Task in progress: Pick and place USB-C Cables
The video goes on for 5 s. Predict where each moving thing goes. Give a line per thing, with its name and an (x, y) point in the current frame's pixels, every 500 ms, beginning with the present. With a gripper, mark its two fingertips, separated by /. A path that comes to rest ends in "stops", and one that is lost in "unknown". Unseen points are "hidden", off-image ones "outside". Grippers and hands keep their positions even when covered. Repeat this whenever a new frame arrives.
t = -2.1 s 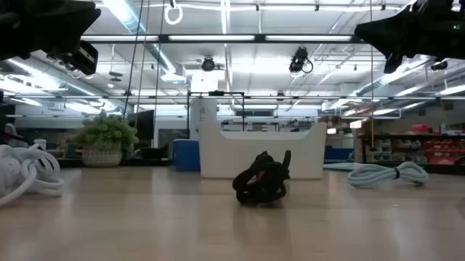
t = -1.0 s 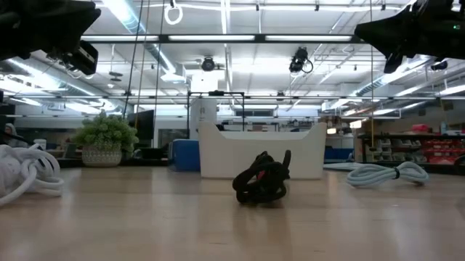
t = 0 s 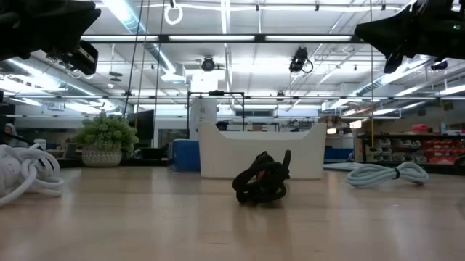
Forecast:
white coiled cable: (23, 174) (23, 174) (23, 174) (23, 174) (23, 174) (26, 174) (32, 174) (53, 162) (138, 100) (242, 63) hidden
robot's left gripper: (101, 13)/(96, 7) (101, 13)/(96, 7) (90, 21)/(85, 15) (55, 53)/(46, 46) (63, 90)/(32, 74) (81, 117)/(41, 110) (72, 164)/(4, 167) (69, 173)/(34, 176) (148, 107)/(143, 106) (258, 52)/(259, 50) (262, 127)/(263, 128)

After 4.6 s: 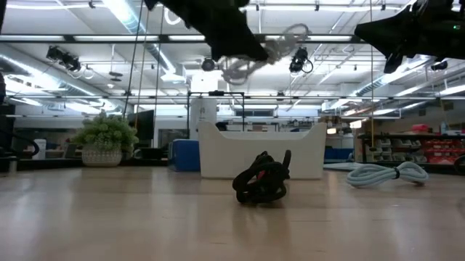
black cable with red tie: (262, 180) (262, 180) (262, 180) (262, 180) (262, 180) (262, 180) (257, 180) (247, 181) (240, 170) (247, 111) (259, 84)
robot's left gripper: (267, 61)/(268, 59) (260, 136)/(261, 137) (260, 124)/(262, 126) (274, 102)/(273, 94) (268, 126)/(281, 116) (280, 123)/(306, 113) (267, 151)/(305, 146) (257, 172)/(294, 172) (244, 185)/(265, 189) (244, 163)/(252, 165) (261, 81)/(265, 82)

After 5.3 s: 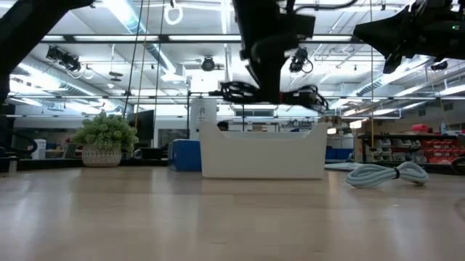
black cable with red tie: (270, 96) (257, 112) (255, 123) (254, 130) hidden hidden hidden hidden hidden hidden hidden
pale blue cable with black tie: (387, 174) (387, 174) (387, 174) (387, 174) (387, 174) (387, 174) (383, 168) (364, 136) (344, 104) (328, 78) hidden
robot's left gripper: (273, 101)/(275, 102) (254, 116)/(254, 118) (257, 123)/(257, 124) (251, 142)/(251, 147) (293, 113)/(302, 109) (371, 67)/(392, 61) (392, 135)/(427, 136) (376, 180)/(402, 189) (376, 154)/(380, 155) (304, 89)/(306, 89) (264, 140)/(264, 141)

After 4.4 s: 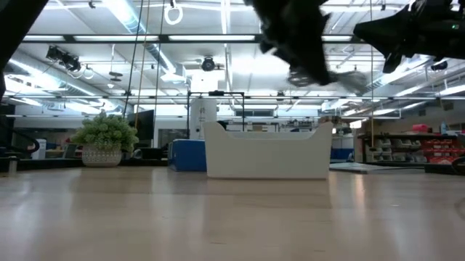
robot's left gripper: (323, 84)/(326, 84) (273, 125)/(274, 126) (255, 148)/(257, 154) (301, 106)/(309, 111) (392, 74)/(413, 68) (349, 58)/(356, 62) (252, 79)/(243, 84) (181, 84)/(174, 85) (173, 29)/(168, 29) (159, 22)/(156, 19) (134, 47)/(129, 40)
robot's right gripper: (354, 28)/(353, 30) (354, 27)/(353, 30) (354, 27)/(353, 30) (354, 27)/(353, 30) (354, 28)/(353, 31) (354, 27)/(353, 30) (354, 28)/(353, 30) (360, 14)/(359, 17) (355, 17)/(353, 21) (321, 23)/(320, 26) (300, 45)/(301, 48)

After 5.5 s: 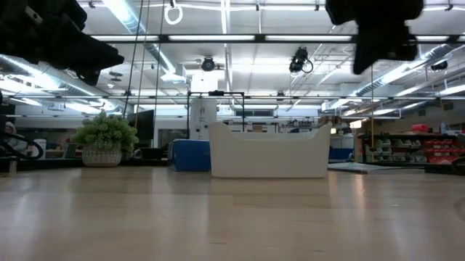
loosely looped black cable: (461, 165) (461, 165) (461, 165) (461, 165) (461, 165) (461, 165) (461, 165) (460, 165) (437, 144) (390, 115) (337, 88)
robot's left gripper: (123, 60)/(118, 53) (120, 52)/(113, 45) (120, 49)/(114, 44) (118, 63)/(111, 58) (117, 65)/(111, 59) (117, 66)/(111, 60) (117, 66)/(111, 60) (117, 66)/(111, 61) (117, 66)/(111, 61) (117, 65)/(111, 59) (111, 64)/(105, 55)
robot's right gripper: (356, 74)/(356, 74) outside outside outside outside outside outside outside outside (358, 91)/(362, 103) (262, 3)/(260, 22)

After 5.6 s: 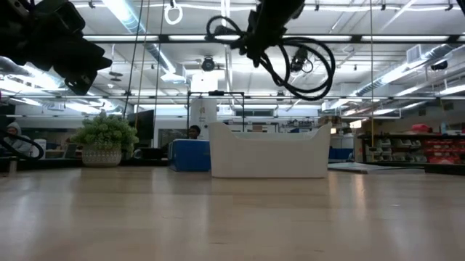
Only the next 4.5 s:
loosely looped black cable: (273, 57) (272, 86) (273, 114) (276, 129) (287, 139) (289, 141) stops
white plastic bin: (270, 152) (270, 152) (274, 152) (280, 152) (287, 152) stops
robot's right gripper: (254, 45)/(250, 55) (248, 73)/(244, 75) (267, 120)/(261, 119) (269, 139)/(263, 137) (275, 154)/(270, 152) (273, 141)/(269, 141) (248, 114)/(246, 116) (221, 104)/(221, 104) (231, 98)/(231, 98) (236, 134)/(236, 134)

